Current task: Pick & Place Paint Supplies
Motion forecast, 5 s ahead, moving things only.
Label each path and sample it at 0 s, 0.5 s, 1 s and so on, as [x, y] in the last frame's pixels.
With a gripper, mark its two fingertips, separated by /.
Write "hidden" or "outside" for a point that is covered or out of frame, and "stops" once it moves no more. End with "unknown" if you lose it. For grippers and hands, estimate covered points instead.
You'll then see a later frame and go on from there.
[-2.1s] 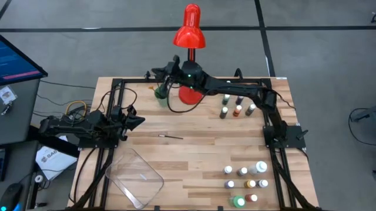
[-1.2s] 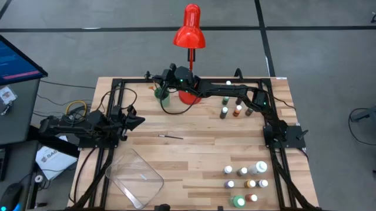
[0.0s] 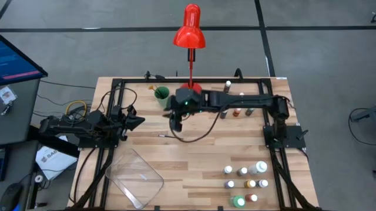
black-handled paintbrush: [171, 137] [171, 137] [171, 137] [171, 137] [171, 137] [171, 137] [171, 136] [172, 133] [177, 133] stops
robot's right gripper: [163, 116]/[164, 111] [162, 138]/[163, 131] [157, 141]/[158, 132] [156, 137]/[158, 128] [159, 135]/[160, 128] [157, 134]/[158, 129] [159, 133]/[160, 129] [163, 132]/[163, 131] [163, 130]/[163, 130] [162, 131]/[162, 131] [161, 133]/[161, 133]

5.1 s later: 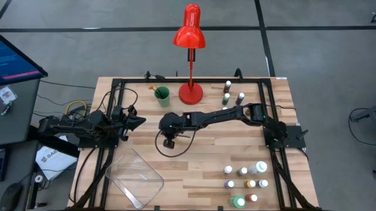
black-handled paintbrush: [179, 135] [179, 135] [179, 135] [178, 133] [167, 109] [157, 84] [155, 87] [157, 85] [158, 88] [160, 92] [160, 93]
robot's right gripper: [162, 132]/[162, 132] [161, 133]/[162, 127] [166, 135]/[167, 131] [166, 131]/[166, 131] [153, 100]/[153, 100] [153, 68]/[153, 68] [150, 77]/[150, 77] [152, 75]/[152, 75] [152, 77]/[152, 76] [151, 76]/[152, 74] [164, 79]/[165, 72]

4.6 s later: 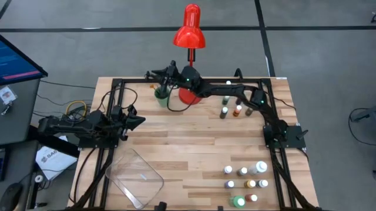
robot's left gripper: [145, 119]/[145, 119] [145, 119]/[145, 119] [145, 119]/[145, 119] [143, 117]/[143, 117] [134, 113]/[134, 113] [150, 106]/[149, 106] [178, 134]/[172, 139] [152, 136]/[147, 140] [147, 133]/[142, 137] stops
robot's right gripper: [151, 74]/[152, 71] [170, 81]/[172, 74] [201, 101]/[202, 93] [232, 124]/[235, 118] [243, 139]/[246, 134] [252, 144]/[254, 139] [265, 163]/[268, 155] [266, 172]/[271, 162] [262, 171]/[267, 161] stops

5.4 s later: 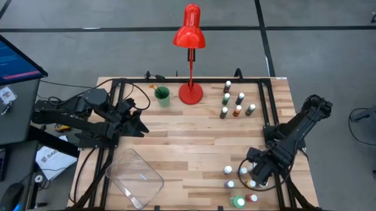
large white paint bottle: [258, 166] [259, 161] [248, 147] [217, 137] [193, 141] [188, 146] [184, 146] stops
robot's left gripper: [148, 132]/[144, 136] [148, 132]/[144, 136] [148, 132]/[144, 136] [148, 132]/[143, 137] [148, 132]/[143, 137] [149, 132]/[143, 137] [150, 132]/[145, 137] [172, 134]/[169, 141] [188, 138]/[183, 150] [190, 140]/[186, 151] [188, 142]/[186, 147]
robot's right gripper: [261, 168]/[263, 164] [262, 162]/[264, 158] [246, 143]/[248, 139] [220, 134]/[221, 130] [195, 141]/[195, 137] [192, 146]/[192, 140] [185, 147]/[185, 138] [199, 139]/[200, 129] [215, 134]/[217, 125] stops

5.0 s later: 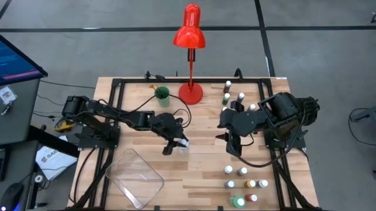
large white paint bottle: [184, 146] [161, 152] [139, 158] [136, 159] [133, 159] stops
robot's left gripper: [188, 142]/[186, 147] [178, 140]/[177, 144] [138, 148]/[135, 152] [133, 153]/[130, 157] [135, 154]/[133, 158] [134, 155]/[133, 159] [135, 156]/[133, 160] [134, 157]/[132, 161] [133, 155]/[131, 160] stops
robot's right gripper: [217, 136]/[218, 127] [217, 136]/[219, 127] [216, 135]/[218, 126] [214, 130]/[216, 122] [212, 125]/[215, 117] [209, 120]/[213, 113] stops

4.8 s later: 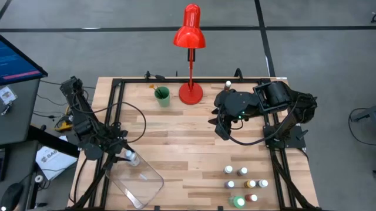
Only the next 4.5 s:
robot's left gripper: [134, 153]/[131, 161] [135, 154]/[130, 164] [134, 146]/[131, 155] [134, 129]/[132, 140] stops
robot's right gripper: [209, 121]/[212, 113] [209, 122]/[213, 112] [212, 122]/[216, 113] [228, 168]/[233, 161] [236, 199]/[241, 187] [242, 206]/[247, 193] [239, 206]/[244, 194] [240, 207]/[244, 196] [240, 205]/[243, 200] [234, 206]/[236, 201]

